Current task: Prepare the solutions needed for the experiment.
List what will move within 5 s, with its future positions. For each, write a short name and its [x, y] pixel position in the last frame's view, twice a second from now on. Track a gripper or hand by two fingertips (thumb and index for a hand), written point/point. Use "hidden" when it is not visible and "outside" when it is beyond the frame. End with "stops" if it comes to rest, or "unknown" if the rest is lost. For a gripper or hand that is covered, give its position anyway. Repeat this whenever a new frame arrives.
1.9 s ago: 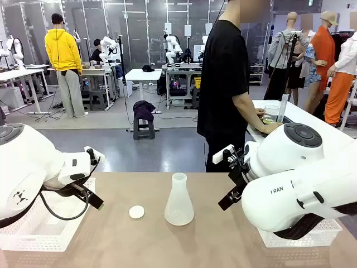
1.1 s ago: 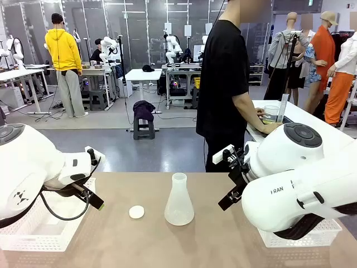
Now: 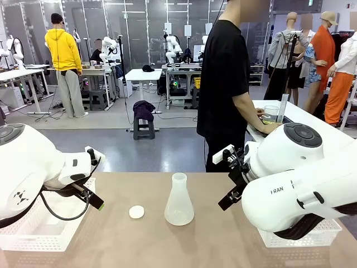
clear graduated cylinder: [282, 111] [282, 111] [282, 111] [267, 109] [251, 107] [236, 105] [195, 109] [158, 112] [150, 123] [151, 133] [148, 140]
clear plastic beaker with handle: [271, 115] [271, 115] [271, 115] [267, 112] [263, 110] [258, 107] [225, 113] [195, 116] [189, 131] [194, 143] [195, 151]
hand on the left: [279, 123]/[282, 126] [278, 123]/[281, 126] [278, 124]/[281, 127] [264, 121]/[266, 125] [250, 117]/[252, 122] [237, 114]/[238, 120] [197, 118]/[197, 124] [162, 122]/[159, 128] [155, 132]/[150, 141] [156, 143]/[151, 153] [153, 151]/[147, 162]
hand on the right: [261, 111]/[264, 113] [261, 111]/[264, 113] [261, 111]/[264, 113] [257, 108]/[261, 111] [254, 106]/[258, 108] [251, 103]/[254, 106] [226, 106]/[233, 111] [200, 110]/[204, 118] [194, 124]/[199, 133] [201, 134]/[206, 145] [201, 139]/[207, 151]
robot's left gripper: [102, 207]/[83, 195] [106, 200]/[86, 190] [89, 168]/[74, 174] [61, 146]/[56, 167] [56, 127]/[61, 154] [67, 133]/[70, 159] stops
robot's right gripper: [242, 193]/[223, 207] [233, 189]/[212, 199] [243, 173]/[227, 170] [259, 165]/[253, 147] [269, 168]/[265, 146] [268, 160]/[268, 135] [269, 161]/[269, 137] [269, 161]/[269, 138] [273, 141]/[264, 133] [274, 140]/[274, 149] [279, 139]/[284, 152]

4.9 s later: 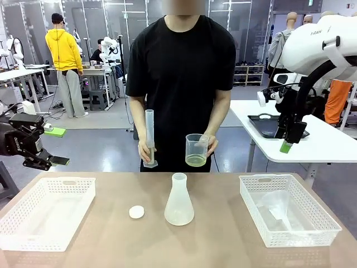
clear plastic funnel: [277, 208] [277, 208] [277, 208] [277, 208] [277, 208] [277, 208] [277, 208] [277, 208] [277, 208] [276, 207] [276, 194]
clear graduated cylinder: [150, 138] [139, 145] [131, 152] [127, 153] [129, 153] [138, 151] stops
clear plastic beaker with handle: [197, 150] [189, 152] [187, 152] [185, 154] [185, 156] [189, 158] [188, 159] stops
hand on the left: [155, 150]/[150, 160] [144, 156]/[139, 167] [137, 162]/[133, 173] [134, 163]/[130, 175] [137, 162]/[133, 175] [146, 158]/[142, 173] stops
hand on the right: [202, 139]/[209, 151] [195, 140]/[200, 152] [191, 139]/[199, 152] [189, 141]/[198, 153] [190, 143]/[198, 155] [195, 144]/[202, 157] [195, 145]/[202, 158] stops
robot's right gripper: [279, 139]/[283, 152] [279, 139]/[284, 152] [276, 154]/[287, 167] [273, 171]/[285, 183] [272, 182]/[284, 191] [278, 188]/[291, 194] [277, 194]/[290, 199] [280, 198]/[288, 199] [282, 199]/[284, 199] [283, 198]/[284, 198] [283, 195]/[284, 195]

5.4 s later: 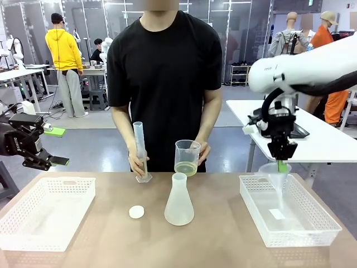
clear plastic funnel: [276, 180] [277, 155] [279, 153] [276, 150] [239, 129] [215, 122] [194, 120] [181, 120] [180, 125] [179, 137] [177, 146]
clear plastic beaker with handle: [187, 158] [189, 158] [190, 157] [191, 157] [190, 156] [192, 157] [193, 157] stops
hand on the right: [194, 145]/[200, 159] [195, 145]/[202, 158] [196, 144]/[203, 157] [196, 144]/[203, 156] [196, 144]/[203, 156] [197, 144]/[204, 156] [198, 144]/[206, 156] stops
robot's right gripper: [282, 170]/[283, 170] [284, 143]/[284, 143] [286, 145]/[286, 146] [284, 143]/[284, 144] [245, 121]/[246, 122] [212, 114]/[213, 114] [195, 115]/[196, 116] [195, 115]/[195, 116] [193, 121]/[194, 122] [191, 134]/[191, 135] [188, 142]/[189, 143]

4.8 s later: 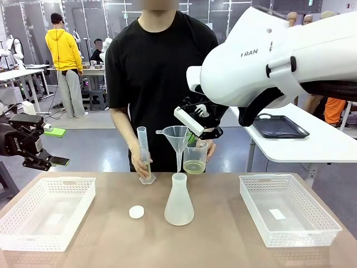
clear plastic funnel: [177, 143] [176, 151] [178, 160] [177, 167] [178, 174] stops
clear graduated cylinder: [144, 155] [144, 156] [146, 156] [146, 156] [145, 156] [145, 157] [144, 158] [144, 158] [139, 154] [138, 151] [139, 150]
clear plastic beaker with handle: [195, 156] [195, 156] [196, 156] [196, 156] [196, 156] [196, 156] [196, 155] [196, 155] [199, 144] [200, 140] [198, 139]
hand on the left: [152, 161]/[148, 174] [152, 161]/[148, 174] [152, 161]/[150, 175] [152, 161]/[149, 175] [152, 161]/[149, 175] [151, 162]/[148, 176] [151, 162]/[147, 176] [150, 162]/[146, 176] [143, 158]/[138, 172] [137, 148]/[134, 162] [135, 144]/[130, 157]
hand on the right: [200, 145]/[208, 156] [200, 145]/[208, 156] [201, 144]/[208, 156] [201, 144]/[208, 156] [201, 144]/[208, 156] [201, 144]/[208, 156] [201, 144]/[208, 156] [201, 143]/[208, 155] [203, 133]/[213, 145] [207, 127]/[215, 141] [206, 124]/[214, 138]
robot's right gripper: [189, 139]/[190, 140] [187, 146]/[188, 147] [188, 155]/[189, 156] [187, 162]/[188, 164] [184, 161]/[190, 168] [182, 159]/[193, 170] [183, 159]/[193, 170] [181, 148]/[191, 159] [201, 124]/[212, 135] [256, 124]/[269, 136] [264, 126]/[278, 137]

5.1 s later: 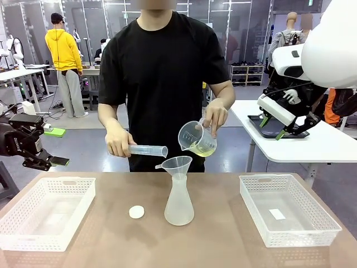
clear graduated cylinder: [139, 150] [139, 149] [140, 149] [140, 148] [139, 147] [139, 146] [139, 144] [140, 142] [141, 141] [144, 140] [145, 138]
hand on the left: [135, 143]/[129, 156] [136, 143]/[128, 154] [136, 142]/[128, 153] [136, 141]/[128, 152] [136, 140]/[127, 150] [136, 139]/[127, 149] [137, 137]/[127, 146] [138, 135]/[127, 143] [139, 135]/[131, 145] [139, 136]/[139, 151] [142, 138]/[144, 151]
hand on the right: [205, 124]/[214, 137] [203, 124]/[213, 136] [201, 125]/[213, 136] [199, 124]/[212, 134] [197, 123]/[211, 132] [195, 122]/[211, 131] [191, 121]/[208, 128] [188, 120]/[205, 127] [191, 121]/[206, 130] [199, 121]/[209, 136] [199, 120]/[210, 130]
robot's right gripper: [264, 126]/[278, 137] [264, 134]/[276, 147] [270, 165]/[280, 179] [268, 170]/[278, 183] [255, 183]/[260, 186] [256, 178]/[260, 176] [249, 178]/[248, 168] [250, 169]/[248, 153] [249, 166]/[248, 150] [250, 164]/[250, 138] [251, 165]/[251, 136]

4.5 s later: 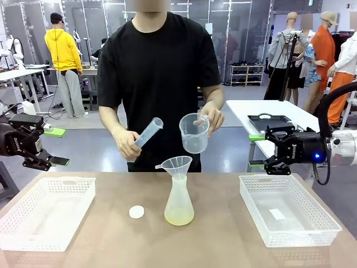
clear graduated cylinder: [144, 140] [145, 138] [145, 137] [168, 143] [205, 155] [243, 166] [259, 171] stops
clear plastic beaker with handle: [195, 133] [199, 132] [203, 131] [220, 142] [245, 160] [271, 179] [281, 187] stops
hand on the left: [139, 136]/[139, 151] [142, 138]/[144, 151] [145, 139]/[149, 152] [169, 146]/[172, 158] [207, 157]/[208, 169] [245, 169]/[244, 180] [254, 169]/[251, 180] [223, 166]/[220, 173] [136, 170]/[132, 178] [125, 172]/[122, 180] [128, 172]/[124, 180]
hand on the right: [199, 121]/[209, 136] [199, 120]/[210, 130] [199, 120]/[211, 124] [216, 129]/[228, 132] [244, 144]/[256, 149] [272, 160]/[284, 165] [283, 164]/[296, 169] [268, 162]/[280, 167] [207, 166]/[210, 172] [207, 166]/[211, 172] [208, 167]/[212, 174]
robot's right gripper: [250, 164]/[250, 138] [251, 165]/[251, 136] [248, 163]/[245, 135] [230, 153]/[215, 132] [214, 153]/[192, 139] [218, 152]/[197, 136] [216, 151]/[192, 142] [201, 154]/[177, 147] [200, 159]/[175, 153] [199, 166]/[178, 161] [194, 169]/[181, 166]

